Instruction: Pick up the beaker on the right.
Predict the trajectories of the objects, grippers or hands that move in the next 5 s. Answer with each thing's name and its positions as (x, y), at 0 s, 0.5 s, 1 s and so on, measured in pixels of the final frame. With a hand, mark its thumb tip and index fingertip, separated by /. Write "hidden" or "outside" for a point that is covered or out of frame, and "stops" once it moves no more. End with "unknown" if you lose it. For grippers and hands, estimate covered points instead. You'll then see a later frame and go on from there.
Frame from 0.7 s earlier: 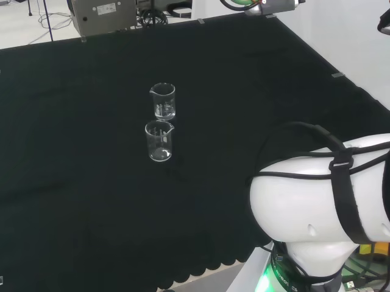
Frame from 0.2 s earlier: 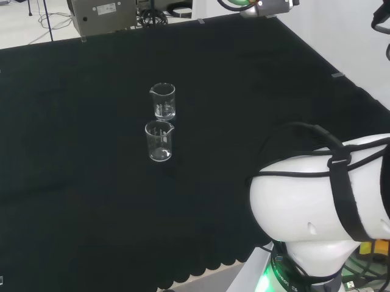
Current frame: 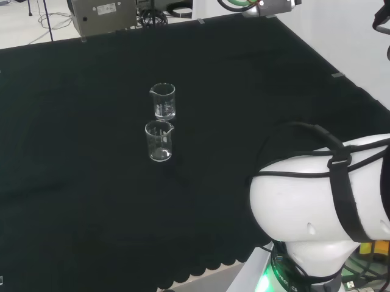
five-fingered robot hand: outside outside outside (194, 36)/(201, 9) (183, 61)/(190, 34) (176, 75)/(180, 48) (172, 85)/(175, 57) (170, 93)/(171, 65) (167, 102)/(166, 73) (161, 104)/(162, 75) (159, 105)/(160, 76)

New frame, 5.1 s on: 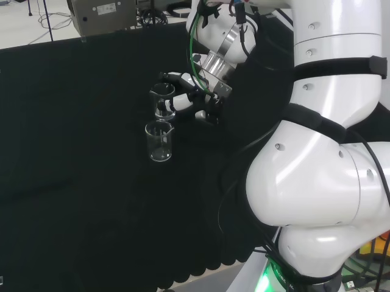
clear glass beaker with liquid: (163, 102) (163, 102) (163, 102) (162, 103) (165, 100) (165, 100) (163, 100) (162, 100) (161, 101) (161, 91) (167, 76)
five-fingered robot hand: (159, 105)/(160, 76) (159, 106)/(160, 78) (158, 105)/(158, 78) (155, 107)/(155, 80) (161, 104)/(161, 80) (163, 105)/(165, 80) (163, 104)/(163, 79) (157, 106)/(155, 81) (156, 106)/(157, 84) (154, 96)/(157, 73) (158, 84)/(162, 56)

